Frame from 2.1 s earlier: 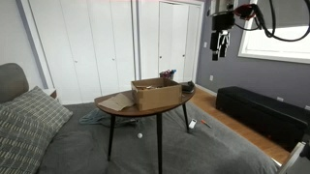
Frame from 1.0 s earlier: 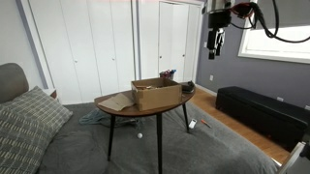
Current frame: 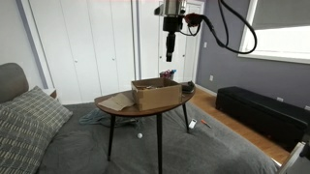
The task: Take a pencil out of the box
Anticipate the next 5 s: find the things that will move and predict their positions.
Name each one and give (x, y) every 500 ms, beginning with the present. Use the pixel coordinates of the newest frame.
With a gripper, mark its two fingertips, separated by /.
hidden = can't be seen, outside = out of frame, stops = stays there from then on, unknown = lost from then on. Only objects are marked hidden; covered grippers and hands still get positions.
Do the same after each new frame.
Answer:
yellow pencil: (153, 89) (153, 89) (153, 89) (153, 89) (153, 89) (153, 89) (153, 89) (153, 88) (153, 86) (154, 81) (158, 68)
gripper: (169, 57)/(169, 61) (161, 63)/(162, 67) (161, 63)/(161, 68) (155, 72)/(154, 77) (149, 79)/(149, 84) (146, 84)/(146, 87) (145, 86)/(145, 89) (145, 87)/(145, 90) (144, 89)/(144, 89) (143, 79)/(142, 79) (146, 65)/(146, 66)

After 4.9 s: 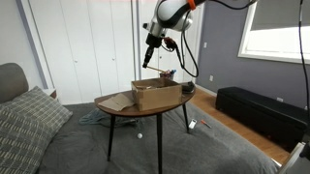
yellow pencil: (156, 69) (172, 64) (181, 63) (182, 67) (182, 77) (181, 83) (179, 90) (178, 93) stops
gripper: (145, 67)/(145, 67) (160, 61)/(159, 62) (169, 61)/(168, 61) (171, 64)/(170, 65) (173, 74)/(172, 75) (173, 78)/(172, 78) (172, 82)/(171, 82) (173, 83)/(172, 84) (176, 82)/(168, 84) (180, 72)/(169, 75) (188, 60)/(178, 62)

